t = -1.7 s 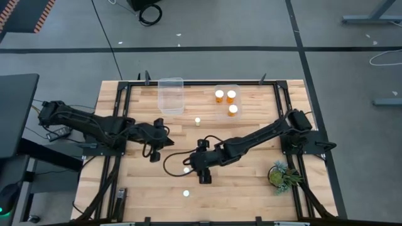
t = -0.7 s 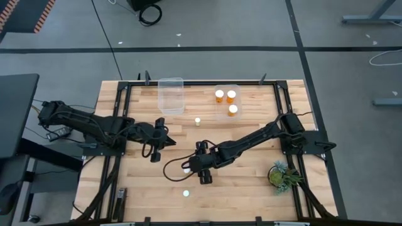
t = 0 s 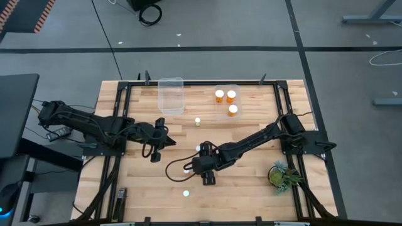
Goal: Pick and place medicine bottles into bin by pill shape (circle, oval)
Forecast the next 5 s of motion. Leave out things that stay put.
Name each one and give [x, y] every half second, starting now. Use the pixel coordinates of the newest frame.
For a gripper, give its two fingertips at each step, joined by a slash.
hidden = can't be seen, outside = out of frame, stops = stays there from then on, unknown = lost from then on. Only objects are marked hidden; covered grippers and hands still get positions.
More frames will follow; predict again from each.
robot's right gripper: [200, 171]/[199, 161] [201, 171]/[201, 161] [202, 170]/[202, 160] [203, 162]/[203, 152] [204, 145]/[205, 135] [205, 125]/[208, 115] [213, 106]/[217, 98] [221, 104]/[226, 97] [222, 108]/[227, 102] [219, 108]/[224, 102] [219, 110]/[224, 102]

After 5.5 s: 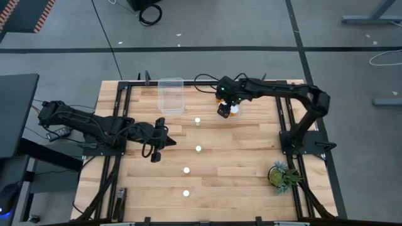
robot's left gripper: [176, 143]/[176, 144] [176, 142]/[176, 144] [182, 140]/[182, 141] [192, 127]/[192, 127] [204, 121]/[206, 125] [201, 109]/[207, 116] [196, 113]/[202, 120] [195, 116]/[200, 123] [195, 117]/[199, 122] [198, 117]/[201, 121] [200, 107]/[202, 111]
robot's right gripper: [220, 108]/[225, 100] [229, 109]/[234, 100] [235, 121]/[240, 111] [237, 120]/[242, 109] [239, 121]/[243, 110] [246, 127]/[249, 115] [250, 127]/[253, 115] stops

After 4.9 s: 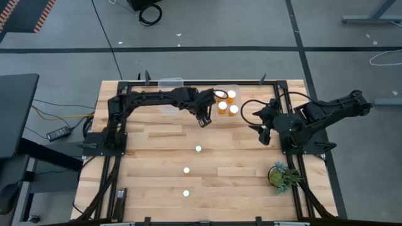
robot's left gripper: [201, 110]/[203, 113] [189, 97]/[191, 101] [179, 86]/[182, 89] [177, 86]/[180, 89] [177, 89]/[181, 91] [176, 88]/[181, 93] [177, 82]/[183, 87] [188, 98]/[192, 105] [193, 125]/[195, 133] [192, 138]/[194, 147] [190, 144]/[193, 153]

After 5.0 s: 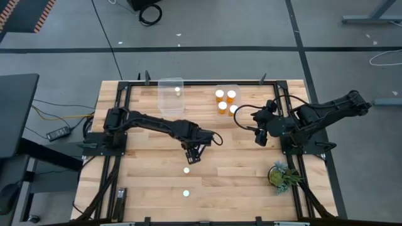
robot's left gripper: [190, 144]/[193, 153] [196, 146]/[198, 155] [198, 148]/[199, 154] [197, 145]/[198, 149] [196, 130]/[197, 134] [190, 106]/[192, 110] [178, 83]/[181, 86] [165, 85]/[168, 88] [167, 88]/[170, 91] [166, 90]/[170, 93] [168, 92]/[171, 94]

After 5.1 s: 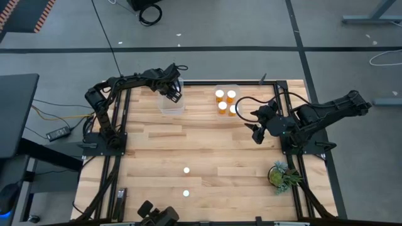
robot's left gripper: [168, 92]/[171, 94] [167, 91]/[172, 95] [166, 89]/[173, 94] [175, 101]/[180, 107] [187, 134]/[189, 142] [182, 158]/[186, 167] [179, 167]/[182, 175] [185, 167]/[188, 176] [187, 165]/[189, 170] [189, 161]/[190, 166] [196, 134]/[197, 139]

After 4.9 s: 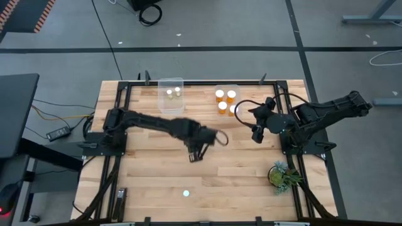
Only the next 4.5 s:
robot's left gripper: [195, 141]/[196, 147] [189, 100]/[191, 105] [171, 93]/[173, 97] [167, 102]/[170, 106] [175, 102]/[177, 106] [179, 101]/[182, 104] [179, 101]/[183, 105] [178, 99]/[183, 105] [182, 96]/[187, 102] [194, 135]/[195, 144]

